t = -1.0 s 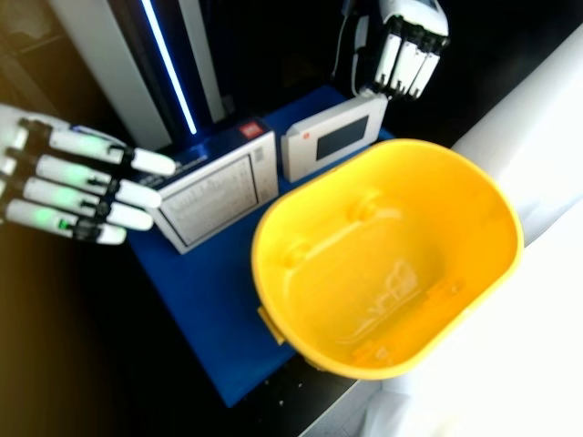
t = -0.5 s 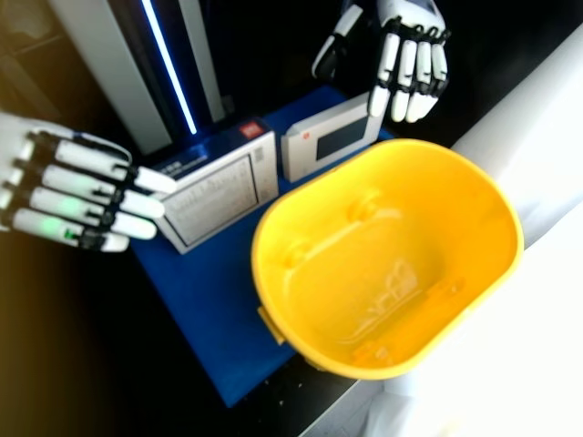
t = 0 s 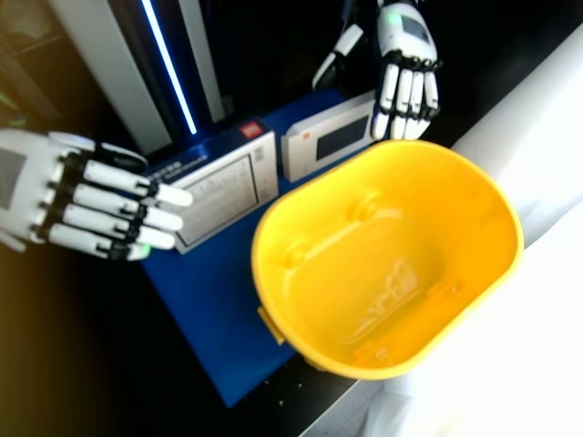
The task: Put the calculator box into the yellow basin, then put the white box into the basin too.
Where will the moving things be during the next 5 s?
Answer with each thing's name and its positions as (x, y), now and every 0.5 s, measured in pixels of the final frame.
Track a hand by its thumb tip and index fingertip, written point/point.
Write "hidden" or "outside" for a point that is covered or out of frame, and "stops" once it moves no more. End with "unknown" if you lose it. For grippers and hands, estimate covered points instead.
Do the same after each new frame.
small white box with dark screen picture: (333, 137) (333, 137) (369, 147) (341, 95) (339, 39) (418, 20) (387, 69) (382, 155) (370, 194) (358, 234) (351, 258)
white and navy printed calculator box: (212, 185) (210, 184) (210, 182) (208, 176) (208, 170) (208, 167) (213, 158) (216, 156) (218, 148) (221, 141) (215, 123)
left robot hand: (148, 167)/(191, 199) (165, 157)/(224, 217) (157, 177)/(206, 208) (154, 171)/(203, 202) (153, 167)/(205, 197) (151, 165)/(203, 195) (156, 159)/(206, 187) (158, 157)/(214, 184) (156, 150)/(212, 177) (155, 144)/(210, 169) (143, 122)/(198, 150)
right robot hand: (315, 88)/(377, 138) (322, 107)/(385, 142) (347, 136)/(379, 150) (347, 86)/(359, 114) (362, 24)/(364, 59) (414, 0)/(433, 13) (446, 48)/(436, 106) (419, 114)/(424, 189) outside outside outside

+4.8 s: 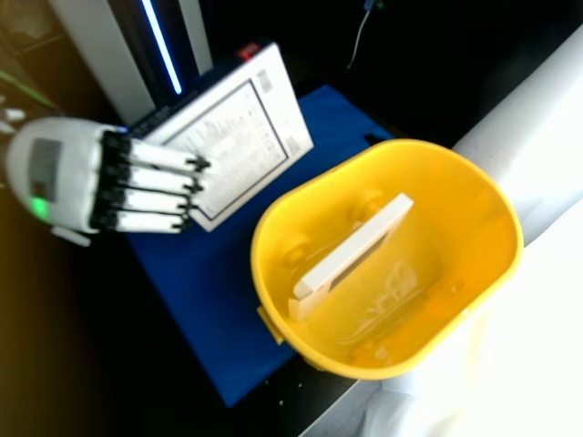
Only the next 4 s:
white and navy printed calculator box: (222, 137) (205, 104) (188, 76) (202, 95) (267, 143) (347, 158) (393, 147) (407, 148) (413, 171)
left robot hand: (154, 140)/(209, 165) (127, 95)/(183, 128) (96, 53)/(154, 94) (94, 71)/(162, 122) (154, 132)/(235, 194) (230, 157)/(320, 216) (277, 152)/(371, 205) (293, 156)/(386, 210) (306, 173)/(391, 228)

